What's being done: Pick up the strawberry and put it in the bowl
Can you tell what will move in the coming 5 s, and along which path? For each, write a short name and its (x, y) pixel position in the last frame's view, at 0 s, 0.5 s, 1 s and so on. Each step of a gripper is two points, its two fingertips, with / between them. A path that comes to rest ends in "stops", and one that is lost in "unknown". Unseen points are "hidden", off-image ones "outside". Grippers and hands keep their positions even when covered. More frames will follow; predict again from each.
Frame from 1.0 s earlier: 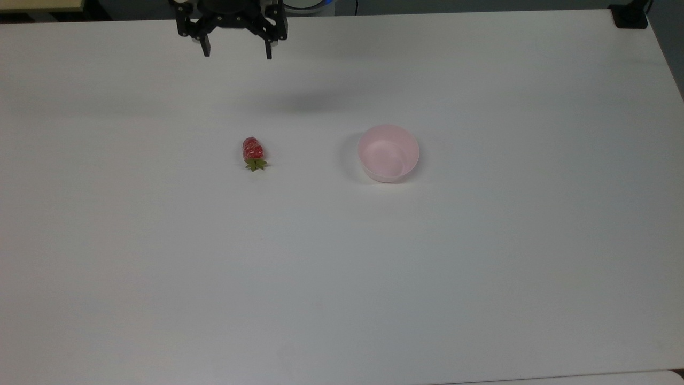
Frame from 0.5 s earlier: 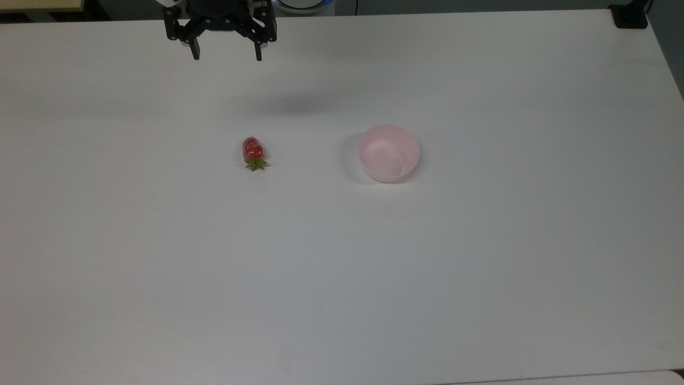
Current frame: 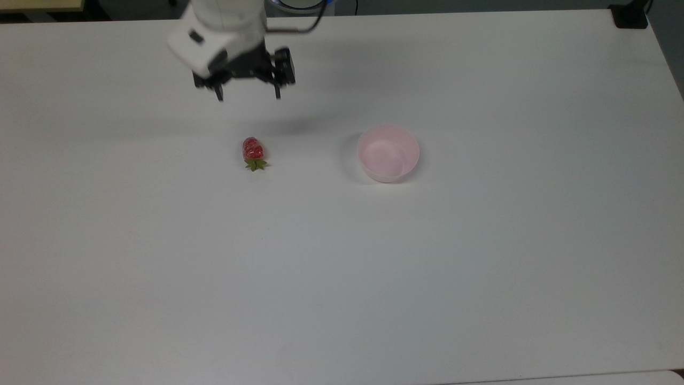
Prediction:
red strawberry: (254, 153) (254, 153) (254, 153) (258, 155) (256, 155) (255, 154) (255, 154) (257, 155) (255, 154) (275, 131) (348, 126)
gripper: (225, 94)/(276, 94) (234, 142)/(278, 141) (231, 149)/(271, 146) (244, 153)/(273, 149) (242, 151)/(266, 149) (248, 144)/(281, 138) (244, 157)/(276, 151) (248, 159)/(267, 155) (244, 159)/(263, 156) (260, 134)/(280, 130) (335, 131)/(355, 127)

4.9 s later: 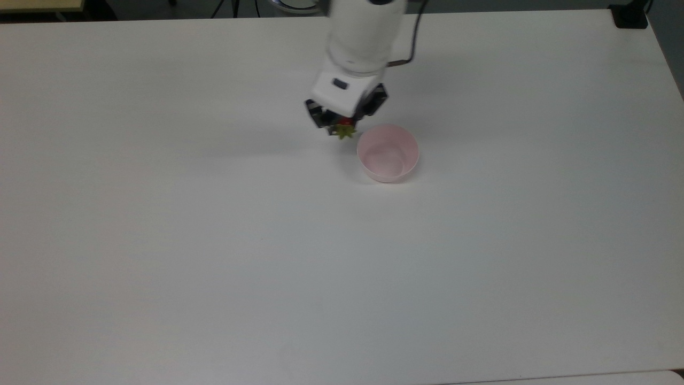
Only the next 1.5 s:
red strawberry: (344, 124) (379, 148) (395, 158) (376, 153)
gripper: (329, 131)/(348, 127) (365, 152)/(386, 150) (361, 153)/(404, 154) (283, 84)/(335, 88)

